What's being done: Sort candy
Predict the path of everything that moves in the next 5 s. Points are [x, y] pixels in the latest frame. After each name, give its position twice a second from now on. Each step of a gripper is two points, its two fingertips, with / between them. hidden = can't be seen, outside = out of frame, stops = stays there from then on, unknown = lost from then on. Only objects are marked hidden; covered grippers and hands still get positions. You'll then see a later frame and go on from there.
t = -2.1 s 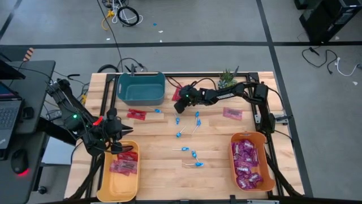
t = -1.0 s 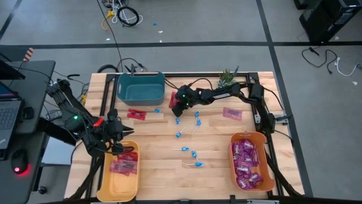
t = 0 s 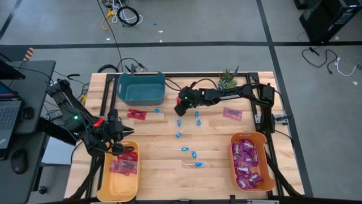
red candy packet: [180, 104] [180, 105] [179, 106] [178, 108] [177, 109] [174, 112] [170, 119] [166, 128] [163, 139] [163, 144] [162, 145]
robot's left gripper: [134, 130]/[134, 132] [134, 130]/[134, 132] [135, 132]/[135, 134] [135, 132]/[135, 134] [135, 132]/[136, 134] [136, 132]/[136, 134] [137, 133]/[137, 135] [141, 135]/[141, 137] [143, 131]/[143, 135] [149, 137]/[149, 143] [155, 138]/[155, 144]
robot's right gripper: [180, 104]/[181, 103] [178, 107]/[183, 103] [180, 109]/[184, 105] [180, 113]/[181, 110] [179, 113]/[180, 111] [176, 112]/[177, 111] [169, 121]/[169, 120] [165, 129]/[164, 128] [165, 139]/[165, 139] [163, 143]/[163, 143] [164, 145]/[163, 145]

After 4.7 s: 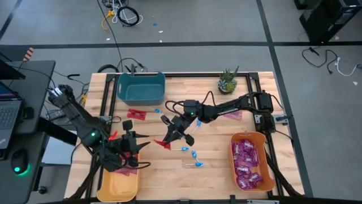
red candy packet: [162, 144] [162, 145] [161, 146] [154, 150] [137, 158] [123, 165] [125, 173] [127, 175] stops
robot's left gripper: [150, 136]/[151, 141] [158, 140]/[158, 146] [159, 141]/[159, 145] [156, 146]/[156, 147] [138, 152]/[138, 152] [116, 164]/[116, 164] [117, 179]/[117, 179] [117, 180]/[118, 180] [115, 173]/[117, 177] [121, 174]/[121, 179] [137, 151]/[136, 158]
robot's right gripper: [164, 144]/[163, 144] [164, 145]/[163, 145] [163, 144]/[162, 143] [166, 144]/[163, 142] [167, 136]/[165, 132] [166, 135]/[164, 131] [166, 135]/[164, 131] [165, 136]/[164, 132] [161, 128]/[160, 124] [156, 116]/[156, 111] [152, 114]/[152, 109]

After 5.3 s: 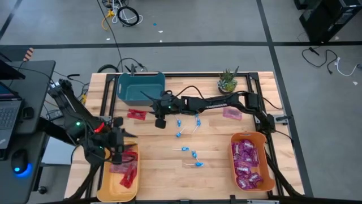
robot's left gripper: [138, 137]/[138, 143] [131, 117]/[133, 123] [131, 116]/[131, 116] [127, 111]/[127, 111] [133, 115]/[133, 115] [133, 116]/[133, 116] [134, 115]/[134, 115] [134, 114]/[134, 114] [137, 115]/[137, 115] [140, 114]/[140, 114] [142, 116]/[142, 116]
robot's right gripper: [149, 113]/[150, 108] [151, 114]/[152, 109] [176, 115]/[176, 110] [194, 111]/[194, 106] stops

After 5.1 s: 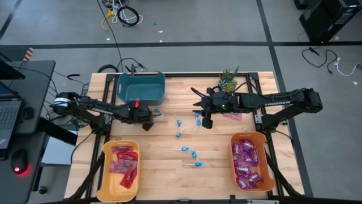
red candy packet: hidden [151, 125] [157, 135] [156, 134] stops
robot's left gripper: [143, 117]/[143, 117] [153, 129]/[153, 129] [159, 135]/[159, 135] [156, 124]/[156, 124] [150, 113]/[150, 113] [144, 108]/[144, 108] stops
robot's right gripper: [193, 111]/[193, 106] [192, 111]/[193, 106] [181, 123]/[181, 118] [169, 129]/[169, 125] [158, 132]/[158, 127] [156, 135]/[156, 129] [157, 138]/[158, 128] [158, 140]/[159, 130] [158, 140]/[160, 130] [159, 138]/[160, 131] [159, 136]/[160, 133]

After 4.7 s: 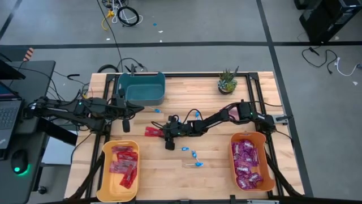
red candy packet: [154, 132] [154, 133] [152, 133] [148, 130] [149, 128] [150, 127] [151, 126] [152, 124] [152, 124] [153, 122] [146, 122]
robot's left gripper: [144, 108]/[144, 108] [144, 108]/[144, 108] [144, 107]/[144, 107] [144, 106]/[144, 106] [143, 124]/[143, 124] [143, 124]/[143, 125] [147, 121]/[146, 127] [149, 121]/[148, 127] [151, 119]/[151, 124] [151, 120]/[151, 120] [140, 121]/[140, 121]
robot's right gripper: [159, 137]/[160, 132] [159, 136]/[159, 133] [157, 134]/[157, 132] [155, 130]/[155, 130] [156, 127]/[156, 127] [162, 129]/[162, 129] [160, 127]/[160, 127] [160, 125]/[160, 125] [160, 125]/[160, 125] [161, 129]/[162, 126] [170, 131]/[172, 126]

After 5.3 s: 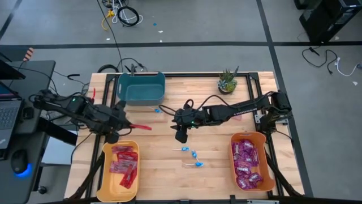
red candy packet: [140, 127] [131, 138] [124, 148] [121, 154] [121, 158] [121, 161] stops
robot's left gripper: [135, 127]/[135, 127] [123, 138]/[123, 138] [108, 150]/[108, 150] [105, 155]/[105, 155] [107, 158]/[107, 158] [109, 155]/[109, 155] stops

